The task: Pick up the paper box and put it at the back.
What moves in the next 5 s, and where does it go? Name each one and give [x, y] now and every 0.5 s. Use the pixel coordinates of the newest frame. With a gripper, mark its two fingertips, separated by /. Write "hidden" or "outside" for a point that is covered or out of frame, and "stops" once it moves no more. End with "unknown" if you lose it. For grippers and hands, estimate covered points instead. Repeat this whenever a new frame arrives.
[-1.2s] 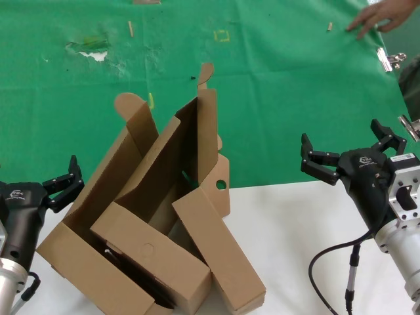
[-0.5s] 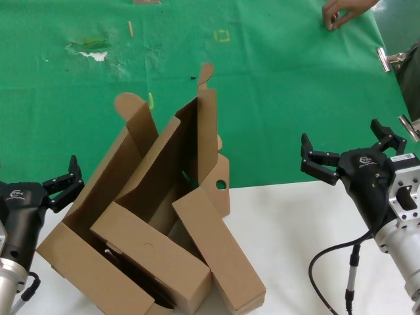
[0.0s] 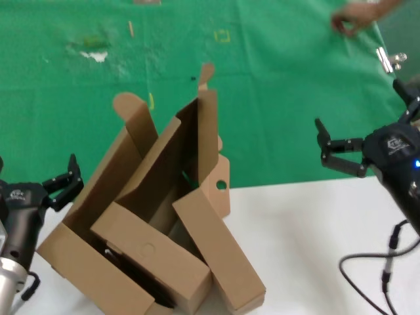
brown cardboard box with open lid: [215, 211] [215, 211] [215, 211] [215, 211] [219, 208] [243, 186] [325, 112] [351, 94] [340, 102] [322, 99] [305, 103]
left gripper: [0, 157]/[72, 154] [12, 151]/[63, 149] [25, 146]/[53, 145] [34, 145]/[44, 145] stops
right gripper: [317, 119]/[396, 80] [310, 230]/[357, 165] [290, 304]/[308, 238] [260, 314]/[264, 275] [247, 313]/[254, 284] [248, 294]/[256, 281] [298, 214]/[298, 201] [326, 185]/[325, 176] [331, 185]/[335, 178] [323, 181]/[327, 174] [302, 183]/[305, 162]

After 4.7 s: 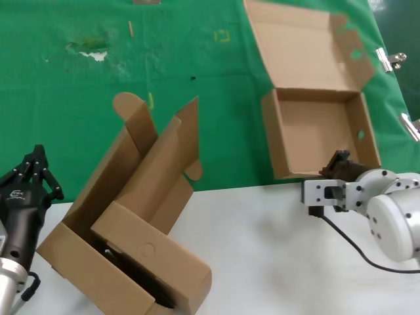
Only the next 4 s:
brown cardboard box with open lid: [317, 96] [297, 107] [289, 112] stops
left gripper: [37, 145]/[41, 145] [37, 145]/[41, 145] [36, 145]/[42, 145] [35, 145]/[42, 144] [27, 148]/[49, 146] [16, 152]/[58, 150] [5, 156]/[68, 153] [0, 159]/[73, 155] [0, 159]/[73, 156]
right gripper: [317, 180]/[320, 172] [292, 185]/[295, 155] [306, 161]/[325, 125] [346, 119]/[393, 88] [352, 104]/[414, 73] [337, 107]/[404, 73] [322, 111]/[393, 73] [316, 119]/[389, 89] [317, 131]/[389, 115]

